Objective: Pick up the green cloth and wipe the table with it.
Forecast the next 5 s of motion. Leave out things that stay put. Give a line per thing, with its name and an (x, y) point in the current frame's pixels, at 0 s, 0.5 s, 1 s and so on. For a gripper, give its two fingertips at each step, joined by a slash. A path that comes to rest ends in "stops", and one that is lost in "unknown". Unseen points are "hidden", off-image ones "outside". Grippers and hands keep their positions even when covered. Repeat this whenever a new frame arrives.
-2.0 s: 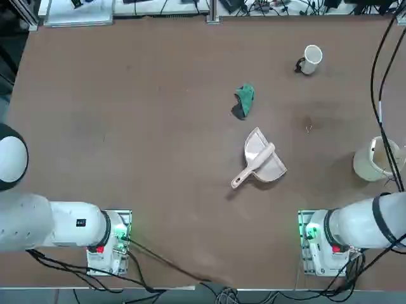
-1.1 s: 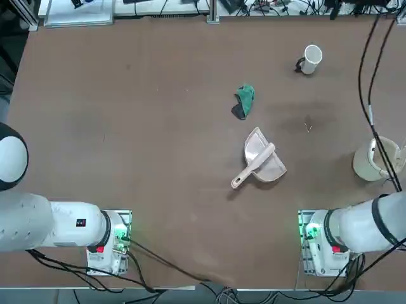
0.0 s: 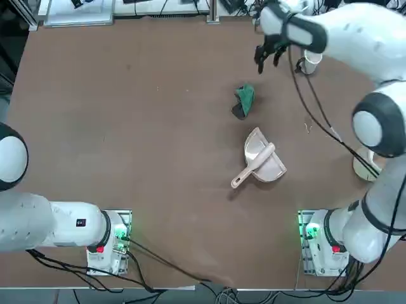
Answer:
green cloth: (244, 101) (244, 101) (244, 101) (243, 102) (243, 101) (282, 89) (316, 94) (327, 112) (312, 122) (298, 126) (294, 127)
right gripper: (259, 73)/(275, 66) (246, 91)/(259, 87) (244, 99)/(257, 95) (245, 100)/(254, 98) (247, 97)/(251, 95) (281, 83)/(285, 82) (317, 85)/(320, 84) (329, 106)/(333, 105) (307, 116)/(311, 116) (293, 118)/(297, 118) (290, 118)/(294, 118)

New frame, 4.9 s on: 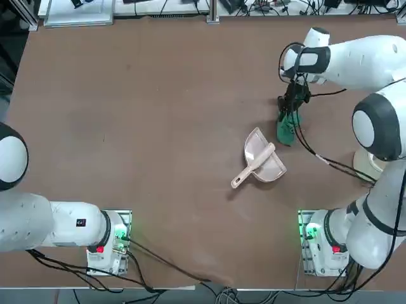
green cloth: (288, 127) (311, 125) (329, 124) (309, 129) (297, 131) (303, 126) (313, 116) (294, 99) (274, 87) (257, 87) (251, 92)
right gripper: (284, 118)/(287, 118) (310, 120)/(313, 120) (331, 120)/(335, 121) (304, 121)/(308, 121) (290, 121)/(293, 122) (300, 118)/(304, 119) (311, 105)/(315, 105) (295, 88)/(299, 88) (275, 79)/(279, 78) (258, 80)/(262, 79) (251, 85)/(256, 85)

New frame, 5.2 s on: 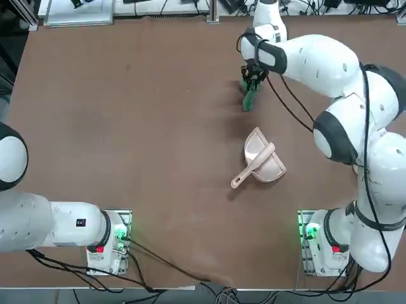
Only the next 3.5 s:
right gripper: (249, 88)/(255, 87) (246, 85)/(262, 84) (266, 59)/(285, 58) (287, 34)/(307, 33) (307, 20)/(328, 20) (320, 15)/(342, 16) (328, 16)/(350, 17) (332, 18)/(354, 20)

